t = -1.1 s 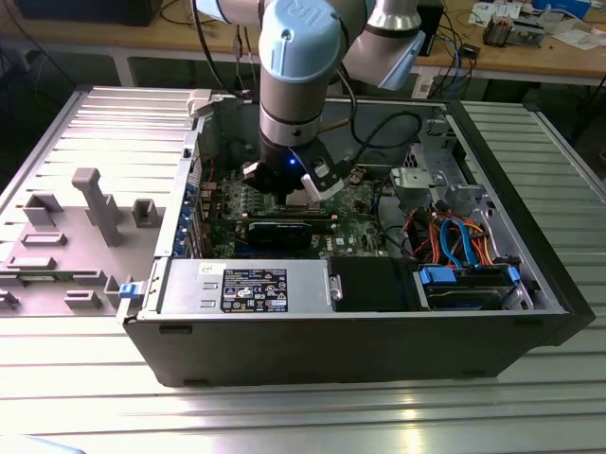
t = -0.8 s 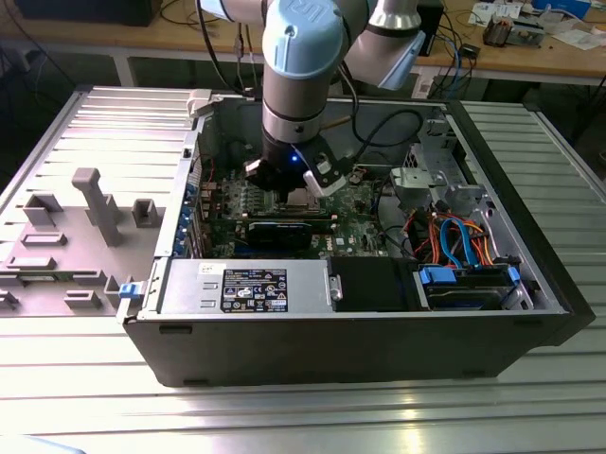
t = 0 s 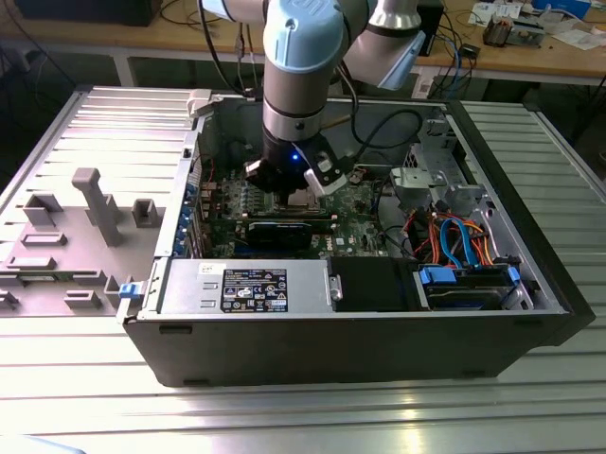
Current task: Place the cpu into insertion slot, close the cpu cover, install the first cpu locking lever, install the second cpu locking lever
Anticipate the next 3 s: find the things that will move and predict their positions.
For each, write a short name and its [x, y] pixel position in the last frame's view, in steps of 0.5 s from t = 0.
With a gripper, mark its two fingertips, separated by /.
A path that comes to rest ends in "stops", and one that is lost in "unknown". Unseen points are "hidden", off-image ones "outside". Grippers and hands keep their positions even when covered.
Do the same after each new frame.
gripper: [282, 212]/[281, 212] [282, 214]/[282, 214] [282, 219]/[282, 219] [282, 224]/[282, 224] [283, 228]/[282, 228] stops

